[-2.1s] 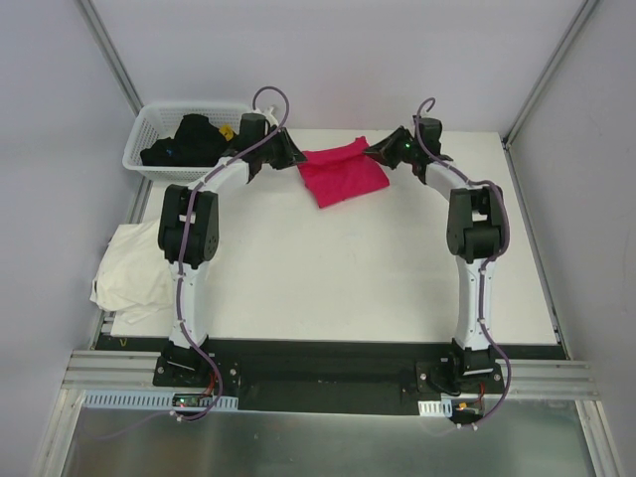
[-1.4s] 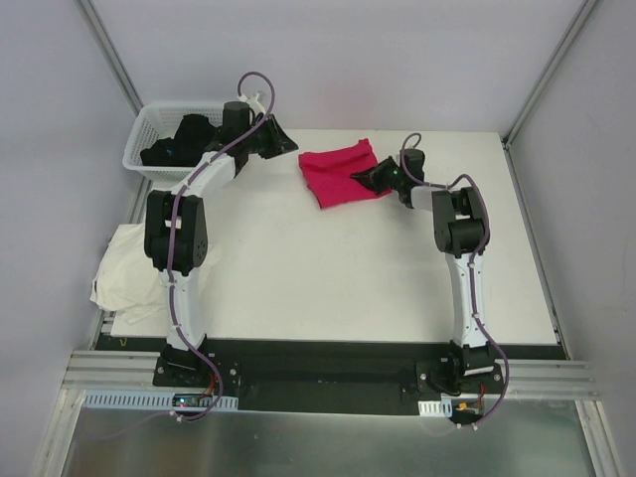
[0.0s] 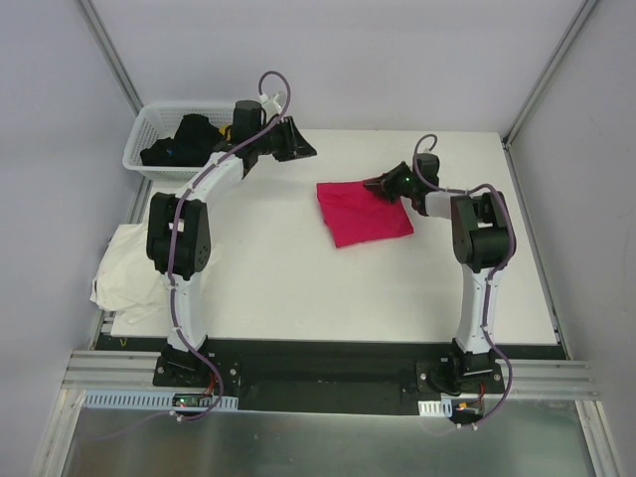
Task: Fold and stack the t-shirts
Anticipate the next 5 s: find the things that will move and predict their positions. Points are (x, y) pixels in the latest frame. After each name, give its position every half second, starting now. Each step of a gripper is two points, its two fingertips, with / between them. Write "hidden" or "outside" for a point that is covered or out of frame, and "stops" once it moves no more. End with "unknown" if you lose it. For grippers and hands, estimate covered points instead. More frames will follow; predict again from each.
robot's left gripper: (312, 151)/(315, 150) (327, 161)/(331, 160) (346, 191)/(349, 190) (349, 206)/(352, 205) (349, 208)/(351, 207) (342, 184)/(346, 182) (264, 173)/(272, 169) (227, 179)/(236, 174) (197, 206)/(207, 200) (180, 248)/(186, 245) (160, 251)/(165, 248)
robot's right gripper: (365, 184)/(365, 185) (364, 177)/(364, 178) (375, 169)/(376, 171) (372, 186)/(372, 188) (376, 185)/(376, 187) (391, 162)/(391, 167) (362, 178)/(366, 186) (301, 224)/(314, 232) (292, 236)/(304, 244) (324, 212)/(334, 222) (337, 201)/(345, 212)

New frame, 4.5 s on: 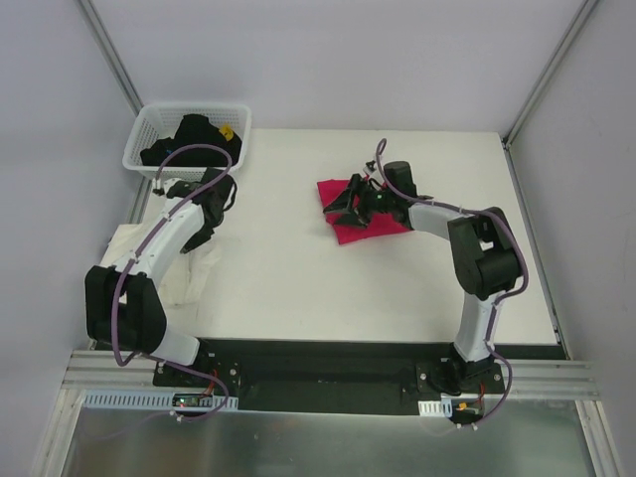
white t-shirt: (151, 267) (151, 267) (152, 267) (155, 266) (179, 255) (241, 218) (264, 210) stops
robot's left gripper: (178, 249)/(184, 246) (159, 250)/(164, 247) (152, 240)/(155, 236) (168, 254)/(170, 251) (190, 241)/(191, 240) (251, 204)/(252, 203) (273, 196)/(274, 195) (280, 195)/(282, 193) (304, 163)/(310, 161) (337, 242)/(341, 240) (319, 227)/(344, 223)
robot's right gripper: (325, 211)/(335, 222) (337, 200)/(345, 212) (349, 194)/(354, 207) (365, 177)/(365, 192) (377, 166)/(373, 180) (381, 164)/(376, 179) (381, 165)/(376, 180) (389, 163)/(383, 179) (419, 154)/(414, 172) (439, 177)/(445, 196) (438, 185)/(446, 204)

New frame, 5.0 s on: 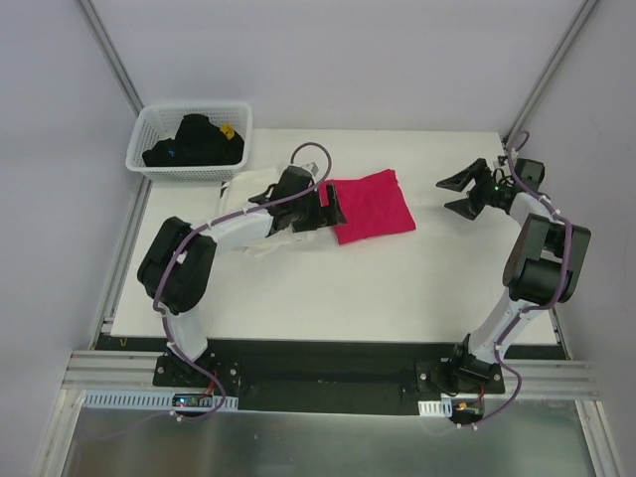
red t-shirt: (367, 207) (367, 207) (369, 207) (376, 204) (378, 204) (375, 204) (373, 204) (372, 206) (377, 209) (390, 210) (389, 214)
robot's left gripper: (319, 227)/(346, 222) (325, 235)/(354, 226) (337, 228)/(364, 216) (347, 226)/(371, 213) (345, 225)/(367, 211) (342, 223)/(363, 208) (342, 223)/(363, 207) (342, 222)/(362, 207) (342, 222)/(362, 207) (337, 216)/(359, 201) (337, 195)/(356, 181)
robot's right gripper: (438, 185)/(446, 204) (439, 185)/(447, 204) (441, 185)/(449, 205) (439, 190)/(447, 210) (417, 192)/(427, 211) (405, 184)/(415, 203) (391, 185)/(401, 202) (386, 198)/(391, 208) (395, 210)/(395, 210) (419, 213)/(419, 213) (414, 216)/(414, 217)

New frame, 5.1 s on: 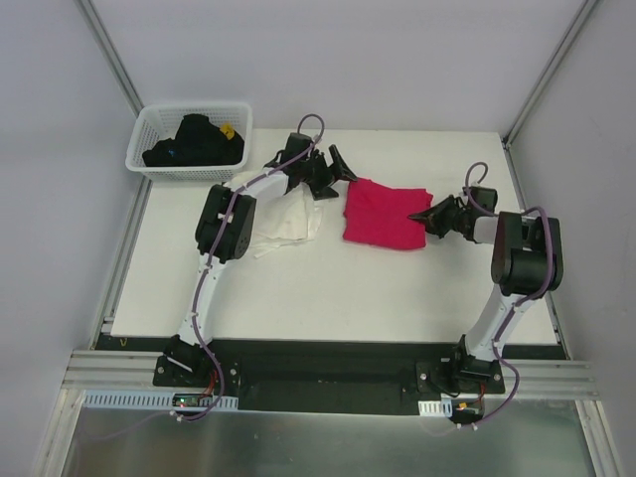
red t-shirt: (387, 216) (385, 220) (387, 222) (388, 224) (388, 224) (374, 219) (360, 214) (357, 207) (350, 193) (337, 172) (315, 161)
robot's left gripper: (338, 196)/(357, 181) (349, 204)/(366, 191) (367, 221)/(385, 210) (372, 222)/(377, 219) (368, 221)/(369, 220) (354, 218)/(354, 217) (347, 201)/(348, 201) (345, 195)/(346, 195) (336, 182)/(338, 182) (329, 157)/(330, 157) (304, 144)/(305, 143)
robot's right gripper: (410, 219)/(410, 219) (407, 221)/(407, 222) (406, 217)/(406, 218) (406, 217)/(407, 217) (405, 217)/(405, 217) (379, 216)/(380, 217) (378, 216)/(378, 216) (376, 208)/(376, 208) (370, 194)/(370, 194) (359, 178)/(359, 178) (334, 163)/(334, 163)

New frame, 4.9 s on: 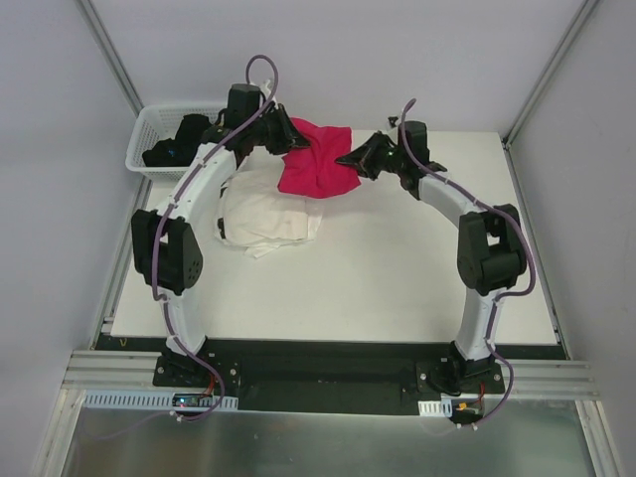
red t-shirt: (318, 159) (292, 173) (273, 181) (263, 184) (261, 190) (262, 197) (263, 202) stops
robot's left gripper: (308, 144)/(309, 144) (270, 162)/(271, 162) (248, 169)/(249, 168) (233, 174)/(235, 174) (233, 178)/(234, 177) (236, 184)/(237, 183) (240, 187)/(241, 186) (241, 189)/(242, 189) (241, 193)/(242, 193) (241, 195)/(244, 192) (228, 201)/(248, 188)
robot's right gripper: (337, 163)/(337, 164) (315, 169)/(316, 170) (294, 175)/(294, 176) (285, 182)/(285, 182) (283, 185)/(283, 185) (282, 195)/(283, 196) (287, 208)/(287, 209) (292, 203)/(293, 204) (294, 202)/(294, 202) (296, 199)/(299, 203) (308, 202)/(312, 208)

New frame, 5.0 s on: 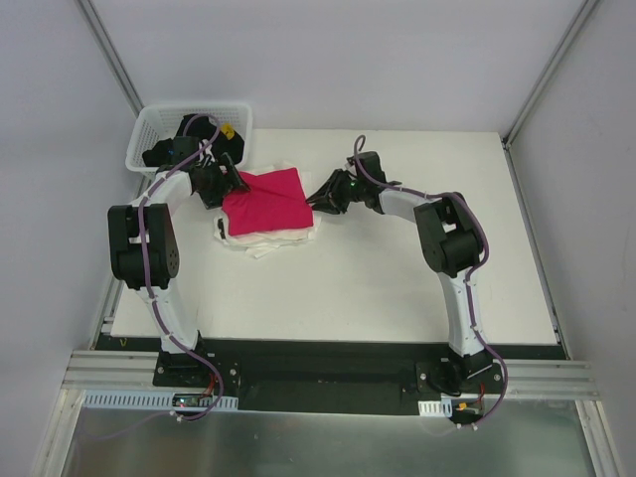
robot's left gripper: (228, 201)/(248, 188) (220, 202)/(245, 188) (210, 191)/(238, 179) (220, 158)/(246, 146) (275, 217)/(297, 203) (279, 219)/(300, 205) (280, 217)/(301, 203) (279, 218)/(301, 205) (278, 204)/(301, 192) (275, 152)/(300, 143) (281, 166)/(305, 156)
robot's right gripper: (308, 202)/(312, 208) (311, 204)/(315, 209) (316, 187)/(329, 204) (322, 178)/(322, 178) (292, 166)/(292, 166) (284, 187)/(284, 187) (278, 182)/(278, 182) (282, 188)/(282, 188) (295, 179)/(297, 184) (324, 173)/(329, 183) (351, 164)/(356, 175)

